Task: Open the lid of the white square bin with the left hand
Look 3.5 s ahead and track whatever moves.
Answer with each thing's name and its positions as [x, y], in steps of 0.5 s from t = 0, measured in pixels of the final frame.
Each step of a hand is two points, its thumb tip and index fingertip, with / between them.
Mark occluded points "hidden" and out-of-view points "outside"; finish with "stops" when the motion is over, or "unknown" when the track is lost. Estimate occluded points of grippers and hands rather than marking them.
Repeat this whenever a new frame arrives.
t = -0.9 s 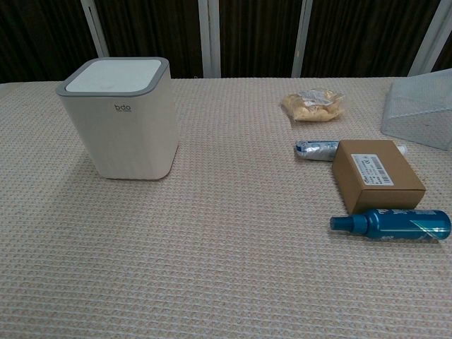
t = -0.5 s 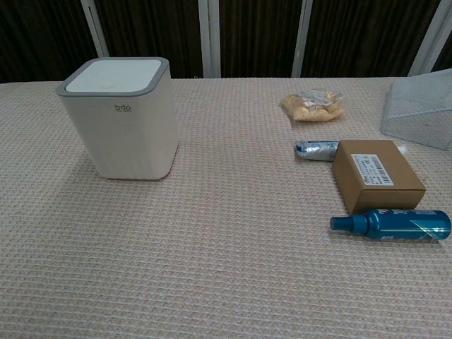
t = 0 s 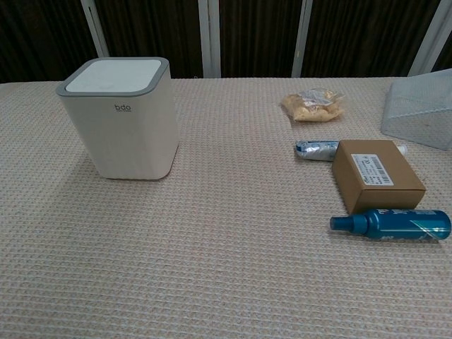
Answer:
white bin lid: [114, 76] [114, 76] [114, 76] [114, 76] [115, 76] [120, 47] [121, 40] [121, 40]
left robot hand: outside outside [12, 84]/[51, 44] [66, 108]/[101, 79] [78, 115]/[113, 86] outside outside outside

